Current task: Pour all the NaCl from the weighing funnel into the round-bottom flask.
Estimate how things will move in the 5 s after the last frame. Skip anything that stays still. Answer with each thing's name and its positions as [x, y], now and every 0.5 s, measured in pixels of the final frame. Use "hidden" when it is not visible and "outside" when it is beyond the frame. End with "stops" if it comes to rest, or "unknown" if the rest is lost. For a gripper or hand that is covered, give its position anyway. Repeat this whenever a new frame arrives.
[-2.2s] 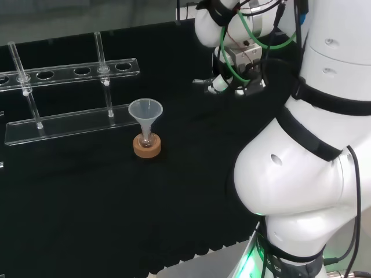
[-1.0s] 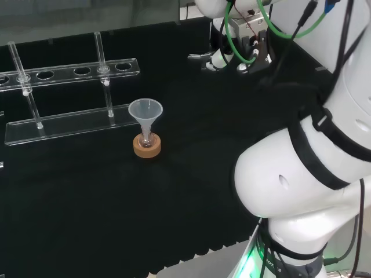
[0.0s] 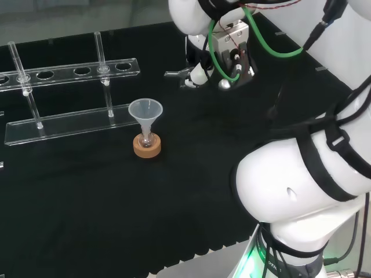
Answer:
glass weighing funnel: [180, 74] [178, 79] [175, 84] [173, 85] [171, 86] [170, 86] [169, 87] [168, 87] stops
robot's hand: [189, 78] [186, 90] [183, 86] [179, 88] [178, 88] [178, 86] [178, 84] [176, 86] [175, 86] [175, 85] [175, 83]

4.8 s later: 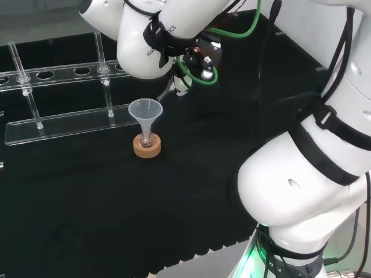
glass weighing funnel: [168, 89] [164, 89] [161, 90] [161, 90] hidden hidden hidden hidden hidden hidden hidden
robot's hand: [175, 83] [172, 82] [164, 83] [164, 83] [164, 77] [158, 76] [156, 74] [157, 73] [157, 72] [158, 70] [163, 65]

